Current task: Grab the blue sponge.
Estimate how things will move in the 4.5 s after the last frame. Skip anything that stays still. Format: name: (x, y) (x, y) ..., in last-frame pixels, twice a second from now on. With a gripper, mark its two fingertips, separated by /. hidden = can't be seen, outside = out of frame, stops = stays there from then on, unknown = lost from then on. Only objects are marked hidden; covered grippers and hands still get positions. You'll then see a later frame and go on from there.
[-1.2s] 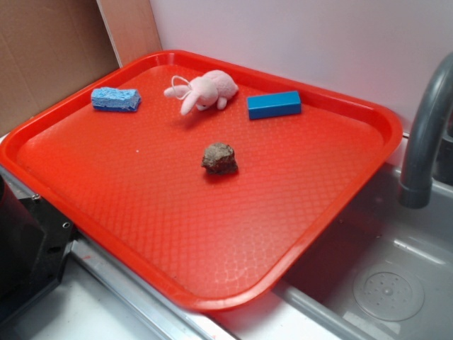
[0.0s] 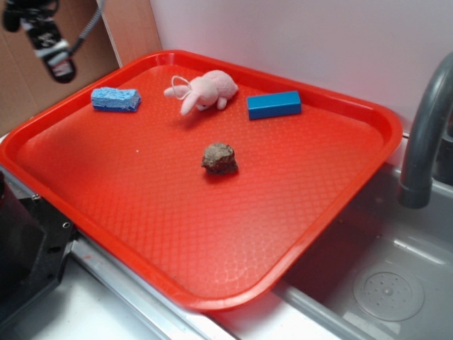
blue sponge: (116, 99) (116, 99) (116, 99) (116, 99) (116, 99) (116, 99) (117, 97) (120, 93) (108, 79) (80, 56)
robot's right gripper: (71, 51)/(83, 72) (127, 50)/(142, 75) (127, 51)/(142, 75) (132, 65)/(134, 92) (116, 84)/(103, 111) (122, 89)/(111, 115) (134, 95)/(123, 120) (144, 93)/(137, 114) (135, 97)/(133, 109) (99, 43)/(104, 49)

